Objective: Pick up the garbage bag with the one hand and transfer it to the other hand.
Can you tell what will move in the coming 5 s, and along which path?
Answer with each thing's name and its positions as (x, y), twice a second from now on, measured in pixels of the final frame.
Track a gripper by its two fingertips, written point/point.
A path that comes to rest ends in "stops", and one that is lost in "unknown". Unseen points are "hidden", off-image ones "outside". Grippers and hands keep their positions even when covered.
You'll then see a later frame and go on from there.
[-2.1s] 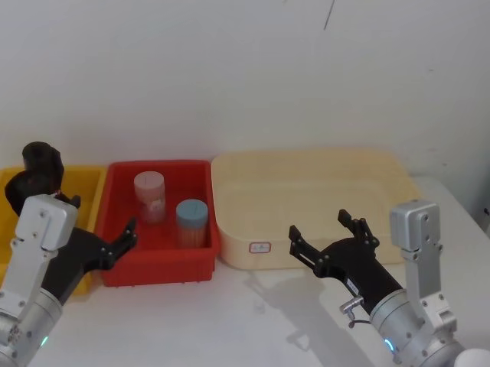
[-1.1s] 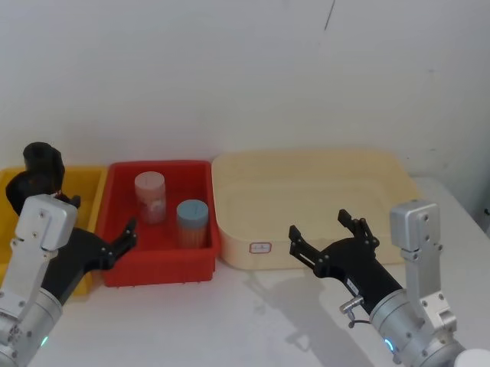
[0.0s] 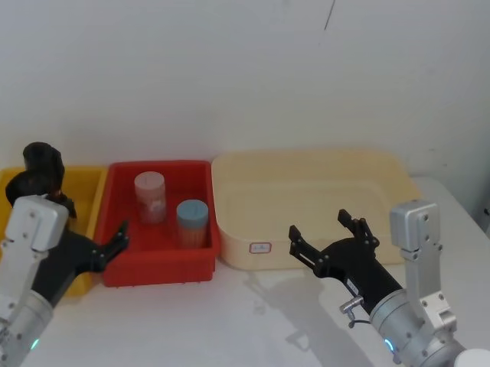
black garbage bag roll: (41, 220) (41, 220) (41, 220) (41, 220) (41, 220) (41, 220) (42, 219) (43, 219) (42, 206) (38, 147) (64, 123)
robot's left gripper: (74, 199)/(127, 221) (30, 213)/(87, 230) outside/(44, 225) outside/(45, 210) (11, 192)/(65, 203) (12, 193)/(65, 204) (21, 192)/(67, 202) (32, 193)/(59, 199) (31, 178)/(55, 184) (28, 117)/(53, 125) (62, 93)/(85, 102)
robot's right gripper: (291, 225)/(339, 209) (291, 225)/(339, 209) (291, 225)/(339, 209) (291, 225)/(339, 209) (291, 225)/(339, 209) (291, 225)/(339, 209) (291, 225)/(339, 209) (291, 225)/(339, 209) (291, 225)/(339, 209) (287, 223)/(334, 204) (268, 209)/(312, 183)

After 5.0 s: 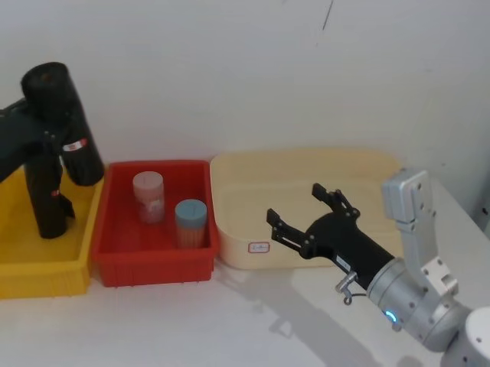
black garbage bag roll: (64, 123) (114, 131) (149, 141) (172, 144) (187, 150) (198, 154) (204, 158) (204, 158) (206, 154) (219, 150) (239, 146)
robot's left gripper: (62, 93)/(85, 102) (116, 101)/(135, 112) (156, 109)/(172, 122) (179, 112)/(193, 126) (196, 116)/(209, 130) (207, 121)/(218, 135) (211, 124)/(222, 137) (212, 125)/(223, 138) (212, 123)/(226, 139) (199, 116)/(224, 144) (162, 111)/(193, 136)
robot's right gripper: (268, 209)/(312, 183) (241, 199)/(279, 164) (220, 197)/(250, 159) (205, 200)/(232, 164) (194, 199)/(219, 161) (189, 197)/(214, 159) (187, 195)/(210, 162) (191, 187)/(204, 169) (191, 186)/(204, 168) (201, 167)/(216, 151) (222, 156)/(239, 143)

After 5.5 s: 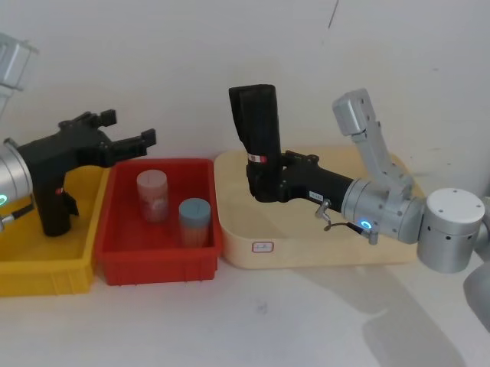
black garbage bag roll: (260, 142) (248, 196) (268, 199) (273, 200) stops
toothpick jar with blue lid: (192, 224) (192, 224) (192, 224) (192, 224) (192, 224) (192, 224) (192, 224) (192, 224) (191, 222) (193, 204) (198, 177)
robot's left gripper: (116, 113)/(154, 134) (72, 123)/(118, 139) (48, 131)/(97, 144) (40, 134)/(90, 146) stops
robot's right gripper: (244, 164)/(260, 151) (250, 172)/(277, 149) (250, 175)/(281, 149) (229, 192)/(256, 161) (189, 210)/(212, 174) (175, 215)/(198, 179) (171, 218)/(194, 183) (167, 219)/(190, 185) (175, 221)/(195, 189) (179, 217)/(193, 194) (174, 188)/(191, 166)

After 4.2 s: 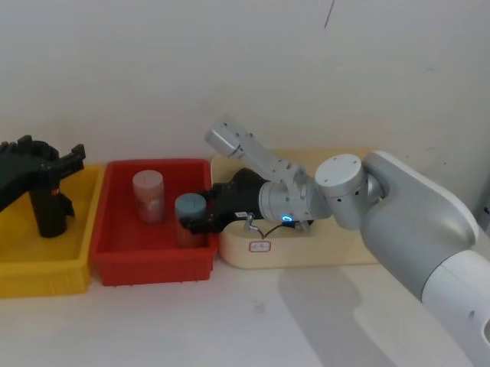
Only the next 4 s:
toothpick jar with blue lid: (190, 220) (195, 193) (199, 167) (227, 138) (262, 129) (255, 179) (237, 213) stops
robot's left gripper: (37, 135)/(88, 147) (37, 135)/(88, 147) (37, 135)/(88, 147) (37, 135)/(88, 147) (37, 135)/(88, 147) (37, 135)/(88, 147) (43, 133)/(93, 145) (78, 131)/(124, 145) (94, 132)/(139, 146)
robot's right gripper: (178, 220)/(194, 194) (176, 210)/(191, 188) (179, 168)/(197, 149) (219, 120)/(241, 106) (256, 117)/(279, 103) (263, 133)/(294, 114) (258, 137)/(294, 114) (229, 158)/(269, 131) (218, 164)/(260, 136)

